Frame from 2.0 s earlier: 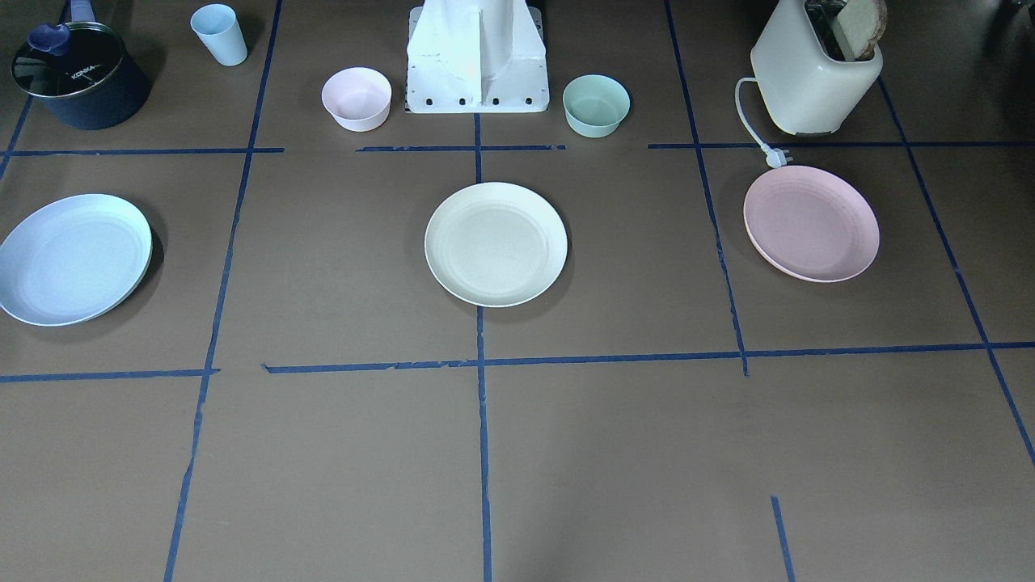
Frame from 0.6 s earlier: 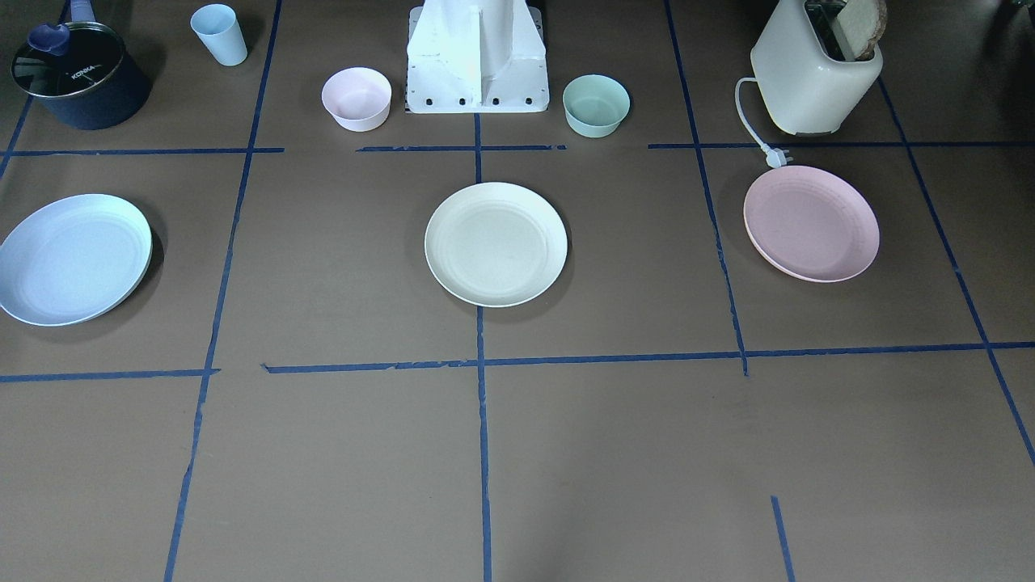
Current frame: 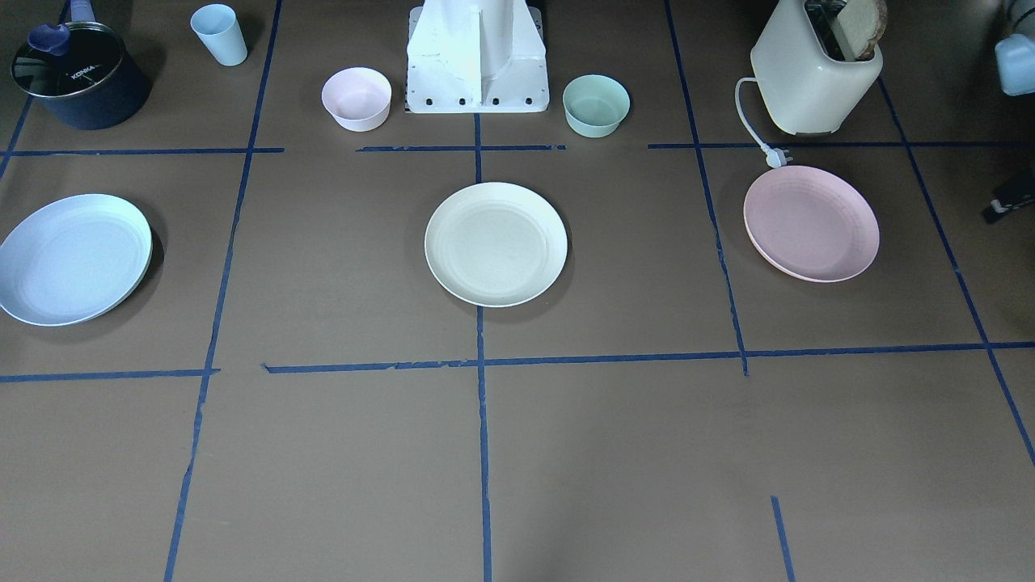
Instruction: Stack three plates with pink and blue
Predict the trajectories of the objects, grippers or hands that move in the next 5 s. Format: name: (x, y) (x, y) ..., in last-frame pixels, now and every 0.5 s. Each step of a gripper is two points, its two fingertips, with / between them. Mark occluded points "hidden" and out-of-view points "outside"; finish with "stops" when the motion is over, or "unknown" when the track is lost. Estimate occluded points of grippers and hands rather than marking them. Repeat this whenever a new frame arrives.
pink plate: (812, 223) (812, 223) (812, 223) (811, 223) (803, 225) (795, 226) (707, 237) (599, 237) (523, 220) (502, 226) (497, 238)
robot's left gripper: outside/(989, 219) (922, 223)/(878, 226) (887, 226)/(842, 232) (876, 229)/(841, 233) (854, 229)/(850, 230) (859, 209)/(857, 209) (792, 220)/(790, 221) (640, 213)/(638, 213) (578, 195)/(576, 196) (568, 194)/(566, 195) (586, 190)/(554, 197)

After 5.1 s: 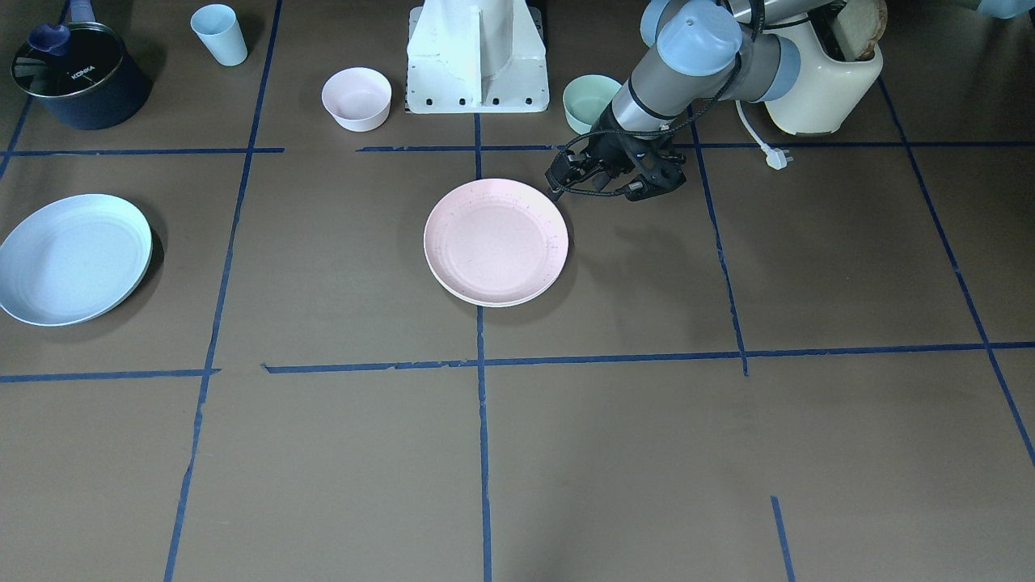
light blue plate: (73, 259) (73, 259) (73, 259) (74, 258) (76, 255) (77, 252) (72, 262) (95, 271) (232, 275) (325, 262) (405, 243)
robot's left gripper: (590, 189)/(554, 197) (631, 185)/(584, 196) (665, 169)/(615, 179) (679, 168)/(629, 180) (683, 169)/(633, 181) (688, 169)/(638, 181) (731, 173)/(680, 184) (860, 190)/(800, 194) (980, 199)/(915, 199) (1022, 207)/(958, 203) outside/(972, 205)
robot's right gripper: outside outside (8, 267)/outside (35, 268)/outside (39, 272)/(9, 275) (34, 275)/(27, 276) (15, 273)/(12, 274) (2, 284)/outside (133, 282)/(131, 283) (334, 253)/(332, 254) (411, 230)/(408, 230)

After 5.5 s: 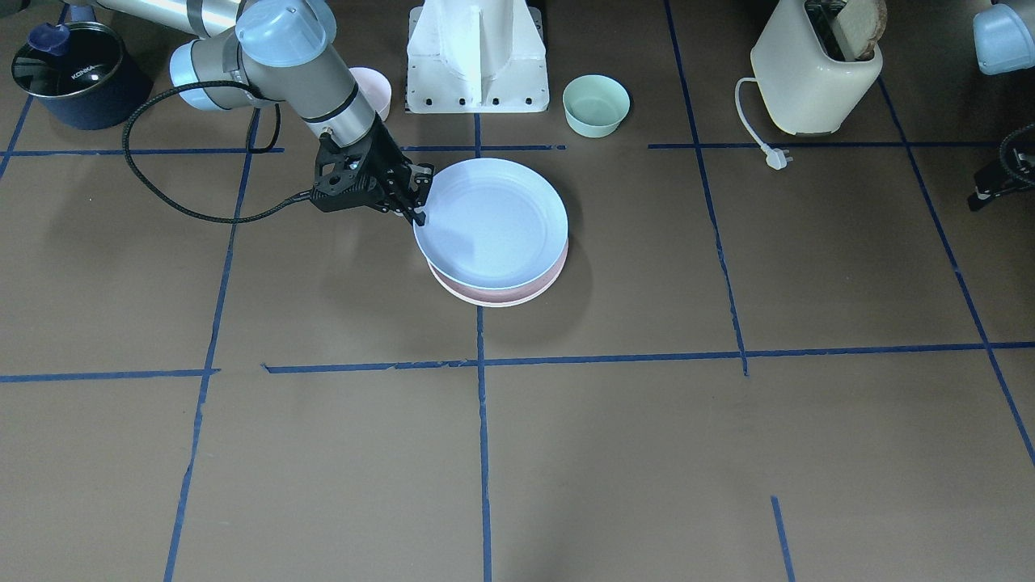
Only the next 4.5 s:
robot's left gripper: outside/(973, 206) outside/(973, 206) (1033, 209)/(970, 204) outside/(1024, 201) outside outside stops
robot's right gripper: (426, 225)/(423, 226) (441, 225)/(426, 229) (430, 233)/(380, 241) (309, 264)/(243, 273) (132, 274)/(60, 289) outside outside outside stops

